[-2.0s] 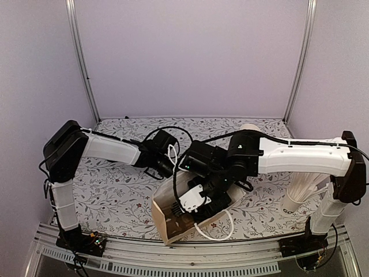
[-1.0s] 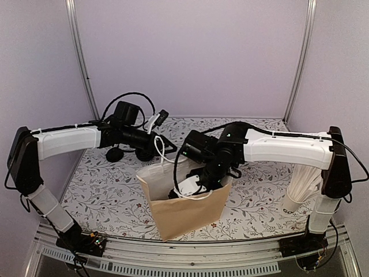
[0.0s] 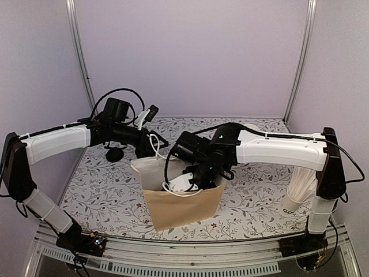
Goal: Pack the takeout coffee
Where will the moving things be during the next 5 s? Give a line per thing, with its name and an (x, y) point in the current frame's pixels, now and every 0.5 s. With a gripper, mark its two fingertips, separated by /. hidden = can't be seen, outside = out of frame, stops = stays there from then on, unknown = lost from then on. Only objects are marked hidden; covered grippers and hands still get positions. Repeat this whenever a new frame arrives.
brown paper bag: (180, 193) (180, 191) (180, 192) (180, 191) (182, 188) (184, 190) (186, 194) (187, 194) (189, 193) (182, 180) (175, 167)
robot's left gripper: (159, 141)/(167, 145) (157, 141)/(166, 145) (157, 141)/(166, 145) (157, 142)/(166, 146) (156, 144)/(165, 147) (145, 133)/(153, 139) (148, 142)/(152, 151) (161, 153)/(163, 158) (167, 154)/(167, 154) (163, 147)/(163, 147) (155, 137)/(155, 137)
robot's right gripper: (197, 204)/(190, 186) (196, 202)/(190, 185) (197, 204)/(191, 186) (196, 203)/(190, 184) (194, 201)/(186, 176) (191, 200)/(183, 174) (190, 199)/(181, 173) (190, 196)/(181, 169) (185, 184)/(174, 153) (186, 152)/(180, 116) (210, 113)/(212, 82)

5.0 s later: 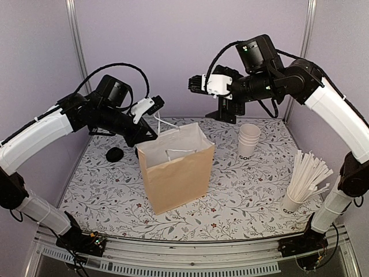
brown paper bag: (175, 167) (171, 161) (173, 158) (186, 175) (189, 177) (177, 156) (168, 152) stops
coffee cup with black lid: hidden hidden (181, 159) (189, 169) (192, 170) (185, 159) hidden hidden hidden hidden hidden
brown cardboard cup carrier: hidden hidden (170, 167) (173, 173) (176, 175) (172, 167) hidden hidden hidden hidden hidden
robot's left gripper: (156, 137)/(156, 137) (152, 132)/(152, 132) (156, 134)/(157, 134) (171, 162)/(171, 163) (175, 165)/(175, 165) (155, 132)/(164, 142) (139, 106)/(154, 119) (177, 112)/(189, 128) (257, 161)/(267, 175) (295, 181)/(304, 192) (305, 187)/(311, 194)
robot's right gripper: (207, 116)/(209, 83) (225, 111)/(230, 83) (224, 113)/(228, 86) (224, 117)/(228, 90) (223, 119)/(226, 91) (233, 117)/(237, 90) (255, 111)/(263, 86) (274, 112)/(288, 93) (285, 99)/(302, 85) (284, 103)/(301, 89) (283, 107)/(299, 92)

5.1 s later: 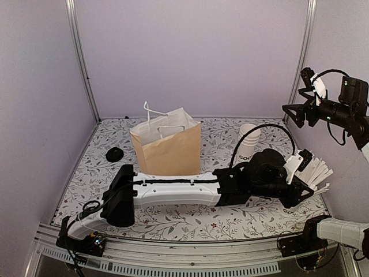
white wrapped straw: (303, 182) (303, 182) (303, 182) (303, 182) (303, 180) (302, 172) (259, 108) (177, 90) (141, 96) (144, 112) (130, 90)
robot's left gripper: (307, 188)/(313, 193) (310, 187)/(313, 190) (307, 182)/(312, 184) (308, 180)/(308, 180) (311, 159)/(311, 159) (310, 148)/(310, 148) (253, 75)/(253, 75) (161, 55)/(161, 55) (130, 78)/(130, 78) (132, 88)/(132, 88) (105, 54)/(105, 54)
robot's right gripper: (284, 107)/(299, 92) (284, 109)/(300, 93) (284, 109)/(299, 93) (284, 109)/(298, 93) (284, 109)/(298, 93) (284, 108)/(299, 92) (280, 110)/(292, 93) (274, 115)/(281, 98) (271, 118)/(278, 101) (269, 120)/(276, 104) (270, 120)/(276, 104)

